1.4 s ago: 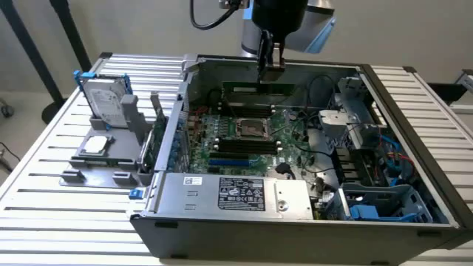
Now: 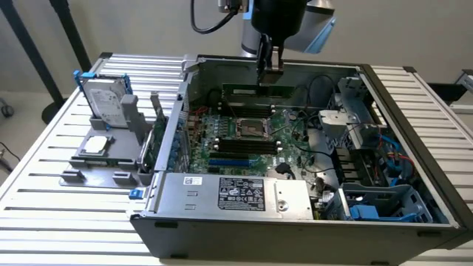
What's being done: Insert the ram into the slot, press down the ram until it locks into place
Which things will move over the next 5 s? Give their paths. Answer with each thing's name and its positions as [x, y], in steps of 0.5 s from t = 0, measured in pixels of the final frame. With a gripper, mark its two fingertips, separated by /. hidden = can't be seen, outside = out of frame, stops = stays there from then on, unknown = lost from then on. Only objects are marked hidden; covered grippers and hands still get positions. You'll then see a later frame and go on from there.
green RAM stick: [257, 92] [256, 95] [254, 99] [253, 102] [252, 106] [252, 110] [252, 114] [251, 117] [251, 121] [250, 125] [250, 129]
black robot gripper: [263, 86]/[264, 83] [262, 91]/[262, 88] [260, 95]/[261, 92] [258, 99]/[259, 96] [257, 103]/[258, 100] [257, 107]/[258, 105] [257, 112]/[258, 109] [256, 115]/[257, 112] [256, 119]/[257, 116] [255, 123]/[256, 120] [255, 127]/[256, 124]

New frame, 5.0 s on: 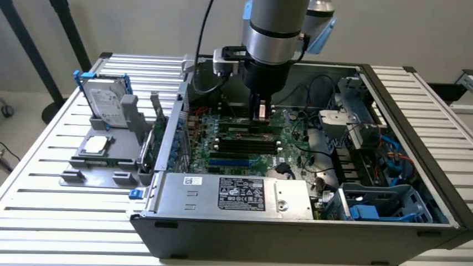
green RAM stick: [250, 129] [250, 133] [249, 136] [249, 139] [248, 141] stops
black robot gripper: [255, 127]/[256, 124] [255, 131]/[255, 128] [254, 134]/[255, 131] [254, 137]/[255, 134] [253, 139]/[254, 136] stops

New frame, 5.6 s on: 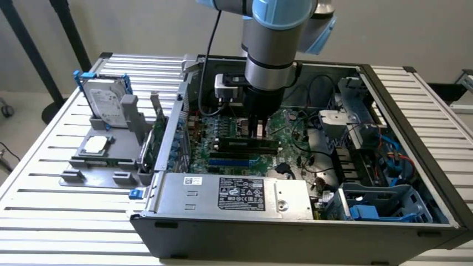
black robot gripper: [254, 142]/[255, 139] [254, 143]/[255, 140] [254, 143]/[255, 140] [253, 143]/[254, 141] [253, 144]/[254, 141] [253, 144]/[254, 141] [253, 144]/[254, 139] [253, 143]/[255, 137] [253, 143]/[255, 134] [253, 142]/[255, 131] [253, 137]/[254, 127]

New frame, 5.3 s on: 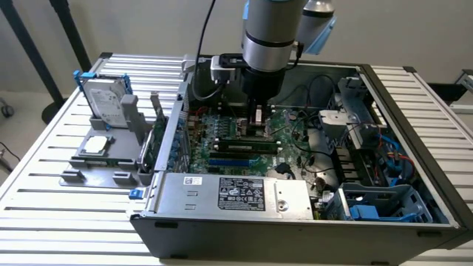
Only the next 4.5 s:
black robot gripper: [252, 134]/[253, 124] [252, 132]/[253, 127] [252, 132]/[253, 128] [252, 132]/[253, 129] [252, 133]/[253, 130] [252, 136]/[252, 133] [251, 139]/[252, 136] [251, 141]/[252, 138] [251, 141]/[252, 138] [252, 136]/[253, 133]

